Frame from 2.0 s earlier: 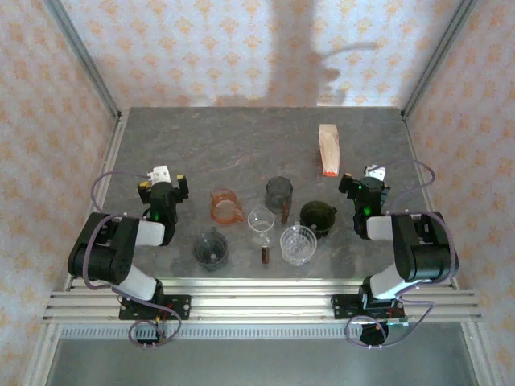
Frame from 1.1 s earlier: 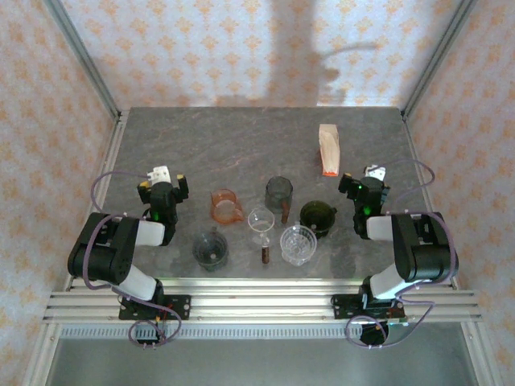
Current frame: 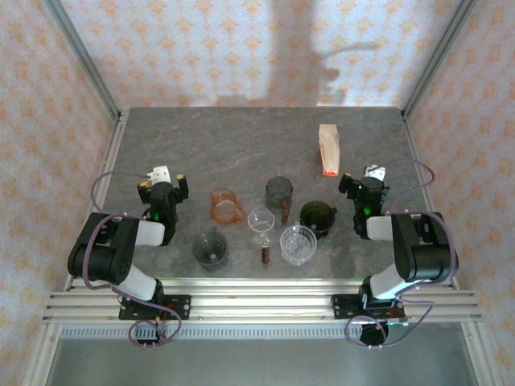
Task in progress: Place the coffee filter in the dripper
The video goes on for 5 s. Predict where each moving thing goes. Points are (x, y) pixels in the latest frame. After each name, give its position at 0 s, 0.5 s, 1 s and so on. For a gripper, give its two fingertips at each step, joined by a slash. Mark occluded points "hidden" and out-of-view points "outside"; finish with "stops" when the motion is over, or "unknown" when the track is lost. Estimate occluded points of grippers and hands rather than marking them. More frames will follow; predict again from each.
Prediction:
clear glass dripper: (299, 244) (299, 244) (299, 244) (299, 244) (299, 244) (299, 244) (297, 244) (297, 234) (288, 220) (263, 214) (259, 212)
robot's left gripper: (148, 182)/(177, 177) (142, 178)/(171, 171) (134, 167)/(159, 150) (140, 186)/(155, 164) (148, 188)/(160, 166) (150, 200)/(159, 181) (158, 202)/(169, 182) (170, 198)/(183, 179) (179, 201)/(195, 185) (176, 204)/(191, 188) (176, 204)/(192, 188)
robot's right gripper: (350, 176)/(377, 183) (356, 161)/(383, 170) (373, 152)/(393, 174) (342, 176)/(363, 192) (324, 207)/(343, 217) (317, 232)/(331, 237) (309, 239)/(316, 240) (313, 239)/(313, 239) (310, 212)/(310, 212) (279, 208)/(279, 208) (276, 206)/(276, 206)

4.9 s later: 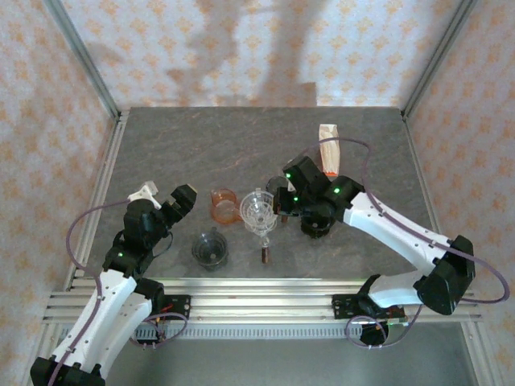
robot's left gripper: (176, 204)/(192, 188) (176, 204)/(192, 189) (181, 205)/(197, 191) (184, 207)/(201, 193) (188, 205)/(204, 191) (190, 205)/(207, 191) stops
robot's right gripper: (276, 206)/(276, 206) (273, 207)/(280, 207) (279, 196)/(293, 197) (323, 152)/(337, 156) (327, 143)/(332, 144) (330, 139)/(334, 140) (328, 141)/(332, 142) (328, 140)/(331, 141) (327, 142)/(332, 142) (329, 142)/(330, 143) (332, 143)/(332, 143)

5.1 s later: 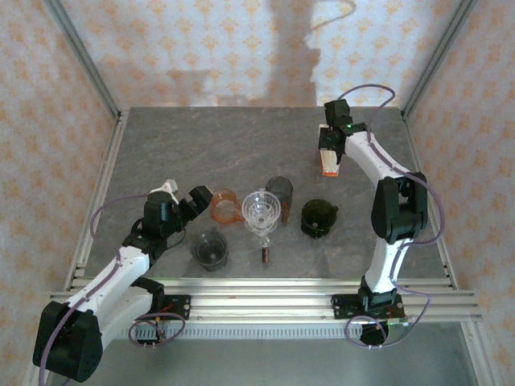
white paper coffee filter: (328, 153) (329, 151) (325, 161) (304, 178) (284, 195) (270, 205) (266, 205) (263, 205) stops
robot's left gripper: (194, 206)/(209, 191) (192, 202)/(208, 188) (194, 199)/(209, 187) (211, 213)/(230, 206) (210, 211)/(229, 205) (210, 209)/(230, 203) (213, 204)/(228, 200) (236, 199)/(250, 200) (232, 206)/(244, 207) stops
robot's right gripper: (333, 141)/(333, 141) (341, 134)/(341, 134) (321, 152)/(321, 152) (288, 189)/(288, 189) (270, 195)/(270, 195) (256, 202)/(256, 202) (248, 200)/(259, 197) (276, 193)/(291, 190) (276, 196)/(291, 193) (274, 203)/(289, 200) (276, 205)/(290, 202)

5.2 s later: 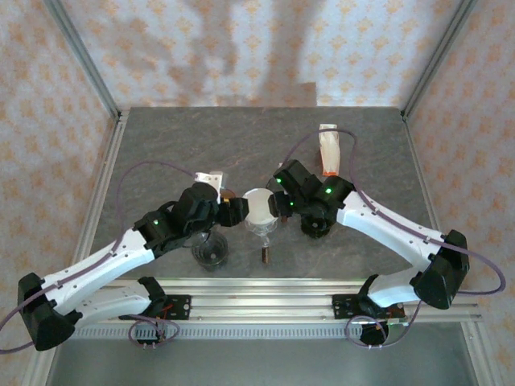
robot's right gripper: (275, 205)/(289, 202) (274, 204)/(290, 201) (264, 199)/(283, 195) (264, 207)/(284, 202) (264, 212)/(283, 205) (264, 212)/(283, 206) (264, 212)/(283, 205) (268, 202)/(289, 197) (276, 204)/(297, 199) stops

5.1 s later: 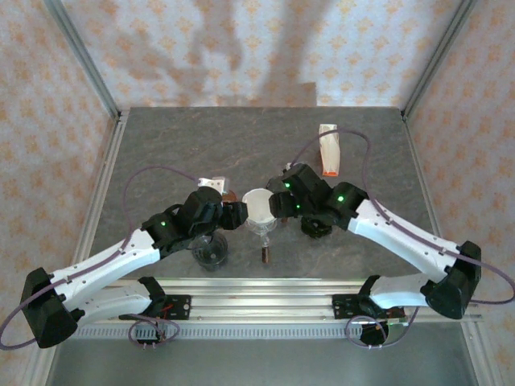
clear glass dripper: (261, 212) (261, 212) (261, 212) (261, 212) (261, 212) (261, 212) (261, 212) (261, 212) (261, 212) (260, 211) (250, 199)
white paper coffee filter: (260, 206) (260, 206) (260, 206) (260, 206) (260, 206) (260, 206) (260, 206) (260, 206) (260, 206) (259, 205) (249, 192)
clear glass server with wooden handle: (262, 228) (262, 228) (262, 228) (262, 228) (262, 228) (262, 228) (262, 228) (262, 228) (262, 228) (261, 228) (250, 216)
orange glass pitcher: (226, 207) (226, 207) (226, 207) (226, 207) (226, 207) (226, 207) (226, 207) (225, 208) (222, 210) (216, 211) (207, 214)
robot's left gripper: (233, 207)/(245, 207) (231, 208)/(247, 207) (228, 201)/(247, 201) (207, 189)/(218, 185) (205, 196)/(215, 194) (206, 199)/(212, 197) (208, 199)/(209, 199) (207, 202)/(207, 202) (204, 203)/(204, 203) (197, 204)/(198, 204) (188, 208)/(188, 208)
robot's right gripper: (276, 203)/(297, 199) (285, 193)/(307, 190) (288, 190)/(311, 187) (300, 199)/(321, 198) (305, 213)/(326, 213) (305, 216)/(326, 216) (301, 230)/(319, 230) (289, 245)/(303, 245) (280, 247)/(288, 247) (271, 244)/(278, 244) (259, 235)/(265, 235)

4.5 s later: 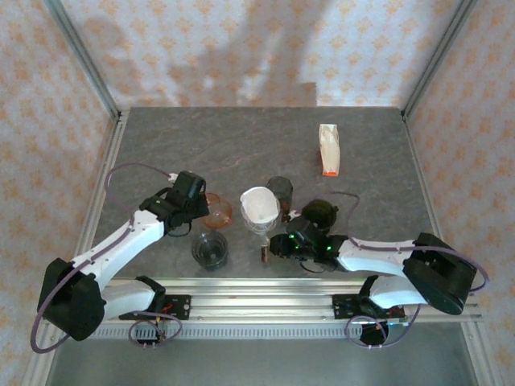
clear glass dripper: (260, 211) (250, 199) (240, 181) (228, 163) stops
white paper coffee filter: (259, 205) (249, 192) (239, 174) (227, 156) stops
clear glass server with wooden handle: (261, 228) (250, 216) (240, 198) (228, 180) stops
orange glass pitcher: (216, 211) (207, 214) (202, 214) (200, 216) (200, 216) (227, 225) (255, 235) (263, 241) stops
grey glass pitcher with wooden handle: (279, 196) (278, 193) (278, 190) (278, 185) stops
robot's left gripper: (197, 204)/(198, 204) (188, 207)/(188, 207) (182, 208)/(182, 208) (180, 210)/(180, 210) (180, 210)/(180, 210) (185, 204)/(185, 204) (239, 217)/(239, 217) (252, 226)/(252, 226) (252, 226)/(258, 228) (243, 213)/(265, 217) (214, 211)/(244, 214)
robot's right gripper: (272, 244)/(278, 244) (259, 235)/(265, 236) (246, 215)/(252, 216) (234, 201)/(239, 203) (239, 207)/(248, 209) (260, 206)/(272, 207) (296, 211)/(310, 213) (302, 218)/(317, 220) (303, 220)/(319, 223) (302, 222)/(318, 224) (323, 215)/(340, 221)

